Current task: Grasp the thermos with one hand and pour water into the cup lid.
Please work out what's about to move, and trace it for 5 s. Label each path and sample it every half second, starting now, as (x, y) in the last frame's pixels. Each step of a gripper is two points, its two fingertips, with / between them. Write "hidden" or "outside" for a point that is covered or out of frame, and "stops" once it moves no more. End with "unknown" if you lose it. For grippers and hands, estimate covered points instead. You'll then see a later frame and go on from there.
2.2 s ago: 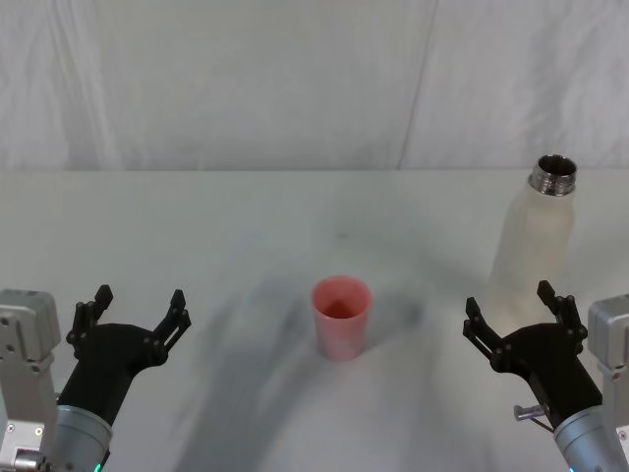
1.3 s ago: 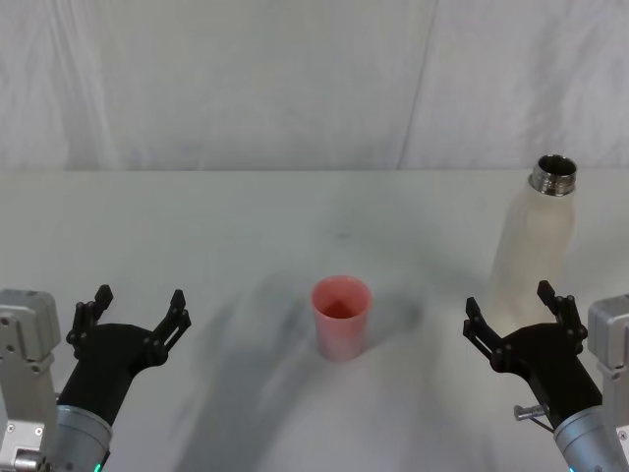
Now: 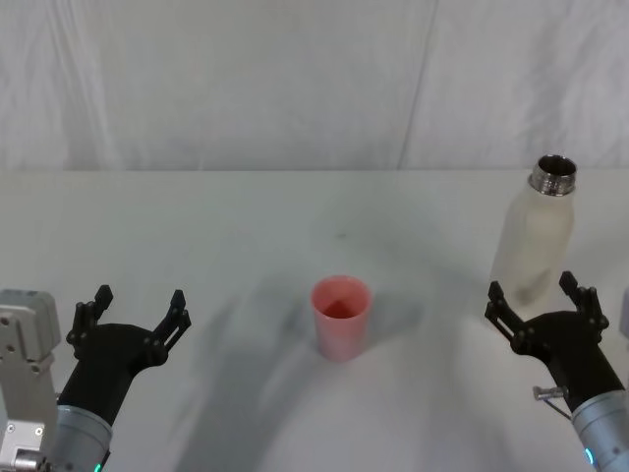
white thermos bottle: (531, 248) (531, 248) (531, 248) (532, 248) (533, 247) (533, 247) (528, 235) (522, 220) (512, 212) (486, 227) (461, 243)
robot's right gripper: (494, 284)/(562, 277) (500, 265)/(566, 261) (504, 259)/(568, 255) (504, 247)/(568, 242) (503, 241)/(566, 235) (504, 241)/(564, 235) (506, 235)/(568, 226) (503, 222)/(568, 204) (477, 225)/(538, 188) (444, 239)/(489, 189) (418, 268)/(450, 217)

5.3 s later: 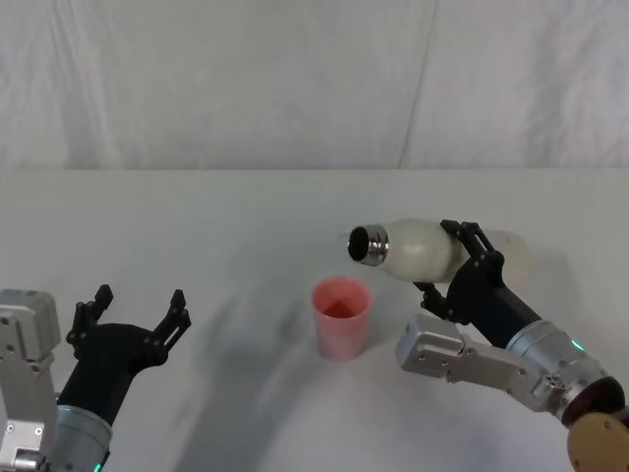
white thermos bottle: (445, 253) (446, 255) (446, 258) (449, 248) (449, 244) (449, 243) (449, 238) stops
robot's right gripper: (415, 276)/(444, 225) (419, 280)/(443, 229) (419, 284)/(439, 233) (423, 275)/(441, 223) (426, 272)/(440, 221) (425, 272)/(437, 221) (426, 268)/(437, 217) stops

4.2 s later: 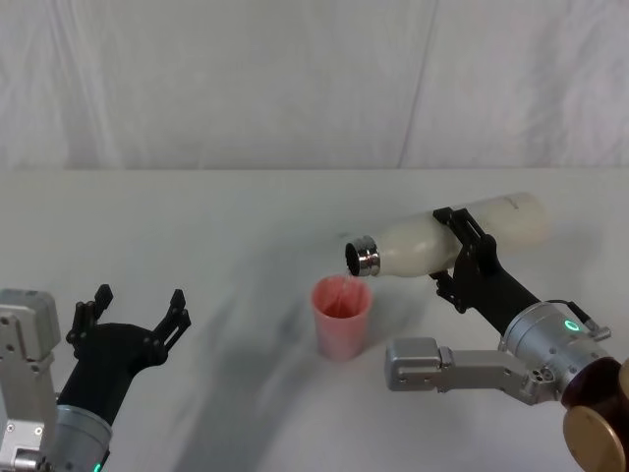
white thermos bottle: (450, 236) (451, 236) (451, 235) (452, 235) (454, 232) (458, 219) (470, 207) (493, 197) (514, 192) (532, 200) (544, 213)
robot's right gripper: (427, 266)/(437, 215) (426, 267)/(436, 216) (428, 267)/(439, 216) (429, 265)/(439, 214) (427, 260)/(445, 208) (426, 242)/(457, 190) (440, 227)/(488, 179) (461, 212)/(521, 175) (480, 202)/(544, 175) (500, 202)/(563, 184) (516, 212)/(579, 200)

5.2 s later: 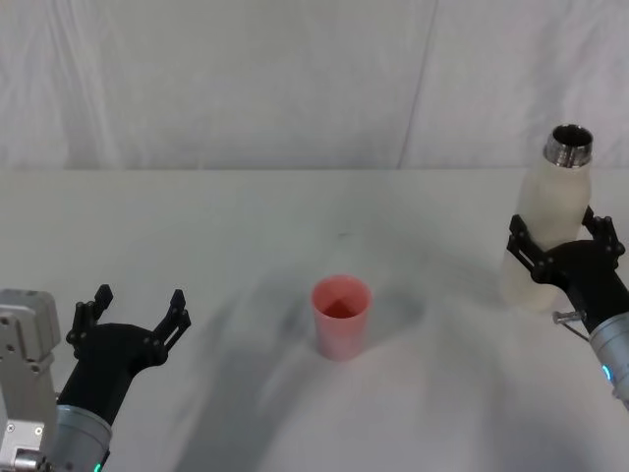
white thermos bottle: (546, 219) (534, 233) (529, 239) (526, 237) (524, 239) stops
robot's right gripper: (517, 217)/(578, 207) (505, 231)/(565, 223) (501, 235)/(561, 228) (497, 234)/(556, 227) (496, 236)/(555, 228) (497, 238)/(556, 230) (498, 238)/(557, 230) (497, 238)/(559, 230) (498, 235)/(560, 228) (500, 232)/(563, 225) (506, 235)/(569, 226)

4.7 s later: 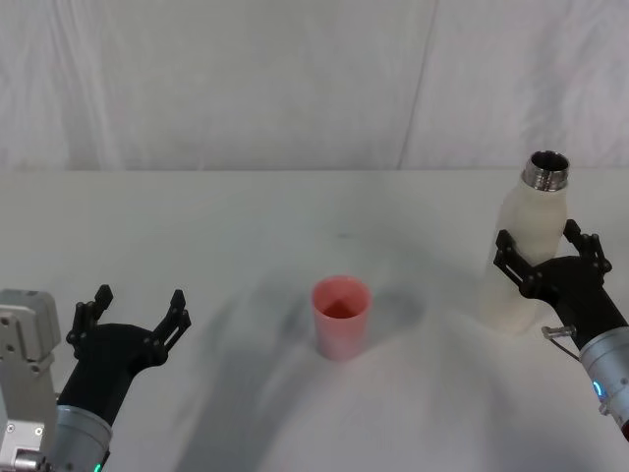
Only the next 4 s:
robot's right gripper: (502, 233)/(565, 225) (506, 238)/(570, 228) (512, 256)/(577, 245) (479, 293)/(542, 279) (444, 324)/(504, 306) (429, 340)/(487, 320) (428, 340)/(486, 321) (429, 331)/(487, 313) (431, 329)/(490, 312)

